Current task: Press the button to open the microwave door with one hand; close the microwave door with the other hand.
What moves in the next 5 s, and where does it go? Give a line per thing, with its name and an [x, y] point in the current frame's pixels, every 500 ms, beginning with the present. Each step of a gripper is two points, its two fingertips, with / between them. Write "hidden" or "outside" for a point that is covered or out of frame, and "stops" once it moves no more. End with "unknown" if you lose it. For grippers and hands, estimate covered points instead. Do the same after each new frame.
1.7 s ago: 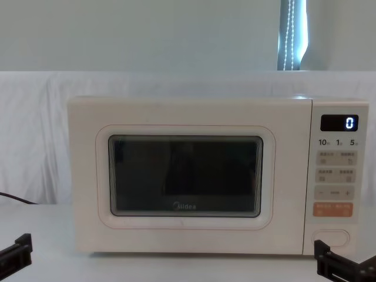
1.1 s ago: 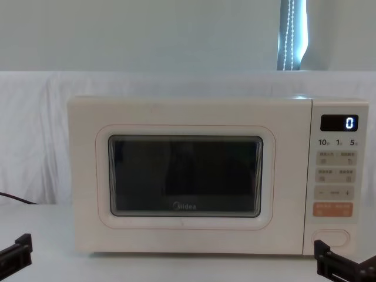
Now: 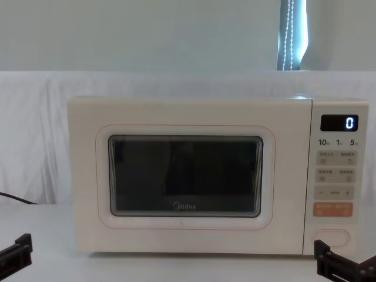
right gripper: [318, 246]/[375, 236] [328, 244]/[370, 236] [340, 242]/[362, 237] [349, 241]/[357, 240] [351, 236]/[356, 235] [344, 226]/[349, 225] [333, 215]/[338, 214] [333, 229]/[339, 227] [331, 236]/[336, 235] [333, 239]/[339, 238] [334, 238]/[339, 237]

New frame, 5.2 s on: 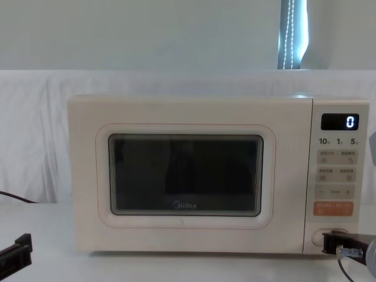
right gripper: [333, 237]/[338, 236] [333, 236]/[338, 236] [330, 236]/[336, 236] [327, 235]/[332, 234] [324, 235]/[329, 234] [322, 234]/[327, 234] [327, 234]/[332, 234] [334, 236]/[339, 235] [337, 236]/[342, 236] [333, 232]/[338, 231] [325, 227]/[331, 227]

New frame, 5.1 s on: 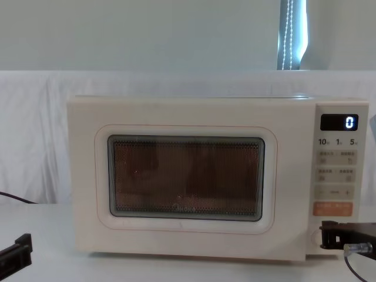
left gripper: [27, 240]/[0, 235] [27, 240]/[0, 235] [27, 240]/[0, 235] [27, 240]/[0, 235] [27, 240]/[0, 235] [27, 240]/[0, 235] [27, 240]/[0, 235] [27, 240]/[0, 235] [26, 240]/[0, 235] [14, 239]/[0, 235] [5, 239]/[0, 237]
right gripper: [324, 227]/[330, 226] [312, 227]/[318, 226] [314, 227]/[320, 226] [314, 227]/[320, 226] [305, 228]/[327, 224] [297, 229]/[334, 223] [291, 229]/[339, 223] stops

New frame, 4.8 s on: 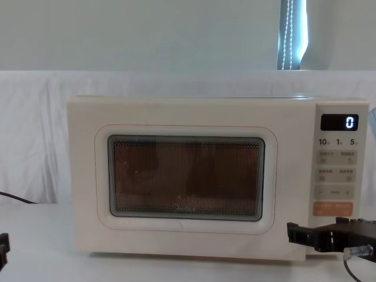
left gripper: [5, 239]/[0, 237] outside outside outside [29, 143]/[25, 142] [79, 140]/[74, 138] [143, 131]/[138, 130] [175, 125]/[170, 124] [194, 122]/[189, 120] [199, 120]/[194, 119] [203, 118]/[198, 117]

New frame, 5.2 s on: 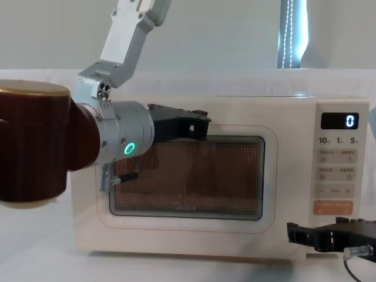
left gripper: [205, 118]/[200, 116] [204, 119]/[199, 118] [203, 120]/[197, 119] [202, 122]/[196, 120] [201, 123]/[196, 122] [195, 117]/[189, 116] [149, 138]/[143, 137] [87, 180]/[81, 179] [46, 230]/[40, 229] [43, 237]/[32, 236] [53, 235]/[28, 233]

